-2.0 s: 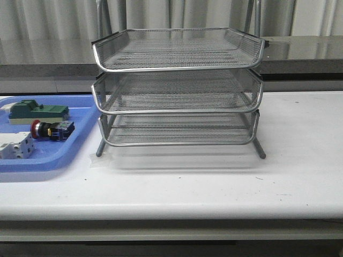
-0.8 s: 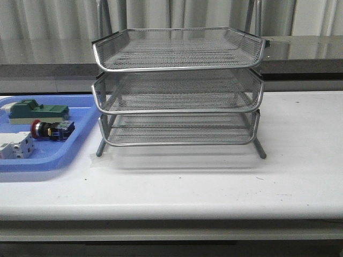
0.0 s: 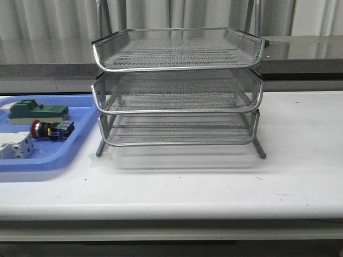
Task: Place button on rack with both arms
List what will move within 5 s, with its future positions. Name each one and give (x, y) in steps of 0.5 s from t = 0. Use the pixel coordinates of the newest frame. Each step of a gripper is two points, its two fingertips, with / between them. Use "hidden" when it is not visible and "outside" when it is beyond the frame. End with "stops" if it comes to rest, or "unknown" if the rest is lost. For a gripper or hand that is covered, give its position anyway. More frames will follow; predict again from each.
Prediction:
silver mesh tray: (178, 92) (178, 92) (178, 92) (178, 92) (178, 93) (180, 102) (182, 111) (181, 116) stops
robot's right gripper: outside (342, 69)/outside (270, 80)/(292, 102) (248, 95)/(266, 115) (248, 102)/(255, 110) (252, 116)/(256, 120) (283, 150)/(289, 155) (293, 138)/(319, 156) (336, 106)/outside outside outside

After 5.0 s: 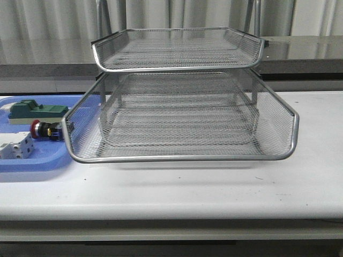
robot's left gripper: outside outside outside outside outside outside outside outside/(10, 33) (30, 79)/(42, 93) (43, 108)/(49, 124) (52, 121)/(57, 139)

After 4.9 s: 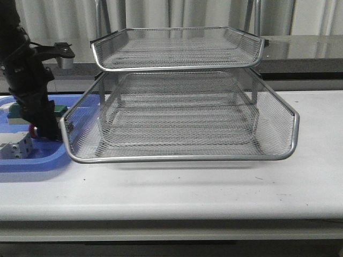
red push button switch: (52, 130) (52, 130) (51, 129) (51, 114) (39, 71) (14, 9) (35, 1) (142, 55) (154, 90) (162, 114) (161, 116)
robot's left gripper: (49, 116)/(54, 134) (56, 124)/(61, 143) (57, 129)/(61, 143) (58, 116)/(60, 124) (45, 72)/(50, 78) (15, 8)/(21, 13) outside (162, 53)/(170, 62) (182, 103)/(190, 114) (180, 99)/(194, 117) (162, 33)/(179, 44)

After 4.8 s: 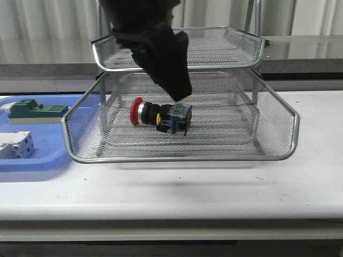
robot's left gripper: (178, 72)/(193, 88) (75, 2)/(92, 8) outside outside stops
robot's right gripper: outside outside outside outside outside outside outside outside (261, 89)/(261, 89) (192, 157)/(192, 157) (187, 201)/(187, 200)

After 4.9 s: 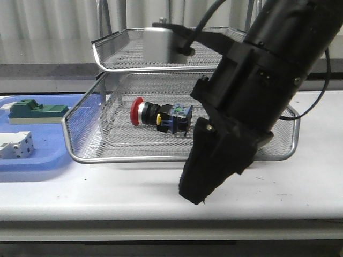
red push button switch: (161, 116) (163, 107) (165, 97) (166, 91) stops
silver mesh tray: (180, 116) (179, 108) (179, 99) (178, 94) stops
robot's right gripper: (185, 199)/(185, 199) (193, 190)/(193, 190) (205, 115)/(205, 115) (214, 93)/(215, 93) (303, 5)/(304, 5) outside outside outside outside outside outside

